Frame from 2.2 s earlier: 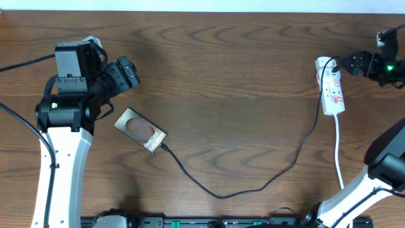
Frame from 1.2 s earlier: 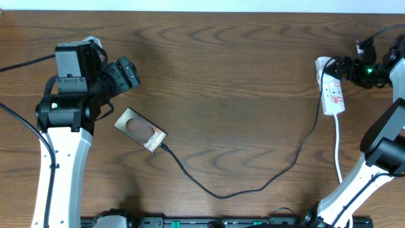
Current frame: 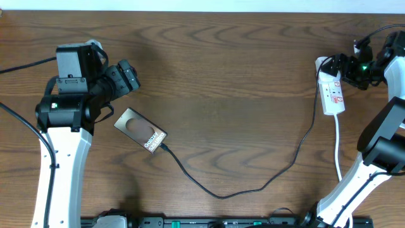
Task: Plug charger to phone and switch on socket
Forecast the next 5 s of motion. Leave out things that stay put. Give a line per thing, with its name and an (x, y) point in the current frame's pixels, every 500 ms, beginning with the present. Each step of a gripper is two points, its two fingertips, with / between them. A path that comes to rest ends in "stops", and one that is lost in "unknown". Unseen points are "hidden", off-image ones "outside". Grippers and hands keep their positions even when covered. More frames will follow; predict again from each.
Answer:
robot's right gripper: (323, 69)/(343, 79) (322, 70)/(343, 81) (321, 72)/(341, 83) (316, 72)/(337, 83) (316, 72)/(336, 83) (315, 72)/(335, 84) (317, 73)/(336, 85) (334, 67)/(357, 82) (346, 70)/(373, 88) (371, 60)/(401, 85) (372, 60)/(401, 86)

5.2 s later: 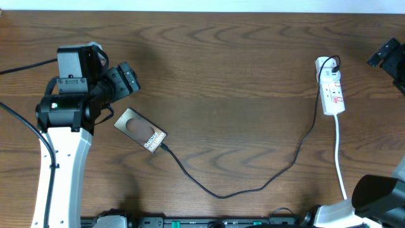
robot's left gripper: (107, 87)/(135, 74) (100, 80)/(131, 71) (97, 119)/(127, 115) (106, 130)/(134, 125) stops
robot's right gripper: (372, 60)/(401, 86) (372, 60)/(401, 86) (372, 61)/(401, 86) (372, 61)/(401, 86) (372, 61)/(401, 86) (372, 61)/(401, 86) (372, 61)/(401, 86) (373, 60)/(402, 85) (341, 44)/(369, 62) (308, 82)/(338, 93) (303, 119)/(336, 127)

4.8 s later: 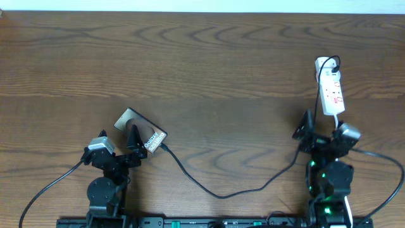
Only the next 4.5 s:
robot's right gripper: (307, 112)/(338, 122) (301, 127)/(334, 134) (305, 126)/(339, 133) stops

